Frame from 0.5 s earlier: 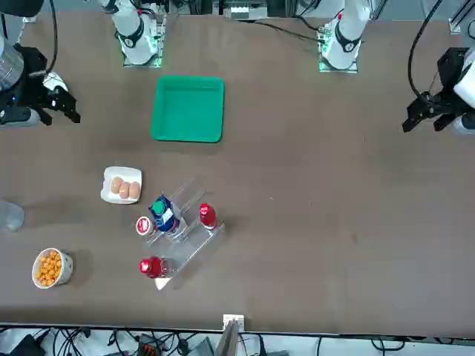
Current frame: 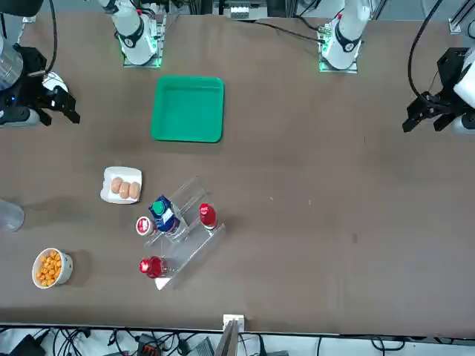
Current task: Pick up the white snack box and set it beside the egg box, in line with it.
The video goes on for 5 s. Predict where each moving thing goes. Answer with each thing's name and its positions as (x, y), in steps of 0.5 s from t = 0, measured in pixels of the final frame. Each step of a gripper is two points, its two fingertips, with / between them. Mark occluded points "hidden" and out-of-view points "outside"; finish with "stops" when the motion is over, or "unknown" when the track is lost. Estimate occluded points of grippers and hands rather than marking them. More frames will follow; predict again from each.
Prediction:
white snack box: (54, 91) (54, 91) (54, 91) (54, 91) (54, 91) (54, 91) (54, 91) (53, 89) (49, 91) (33, 97) (38, 140)
left gripper: (77, 122)/(49, 123) (67, 108)/(46, 111) (57, 95)/(44, 98) (52, 88)/(47, 94) (53, 86)/(55, 98) (54, 85)/(64, 102) (58, 92)/(68, 107) (57, 93)/(66, 106) (54, 93)/(63, 105) (40, 99)/(47, 109) (51, 140)/(55, 148)

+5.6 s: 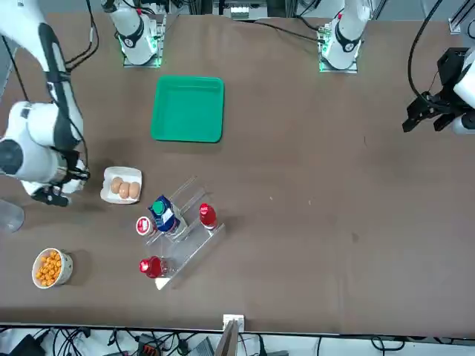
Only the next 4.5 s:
left gripper: (85, 171)/(88, 178) (86, 171)/(89, 179) (88, 171)/(91, 179) (89, 171)/(92, 180) (91, 169)/(94, 182) (89, 169)/(92, 182) (79, 168)/(80, 177) (68, 149)/(60, 149) (74, 137)/(57, 137) (85, 127)/(59, 130)

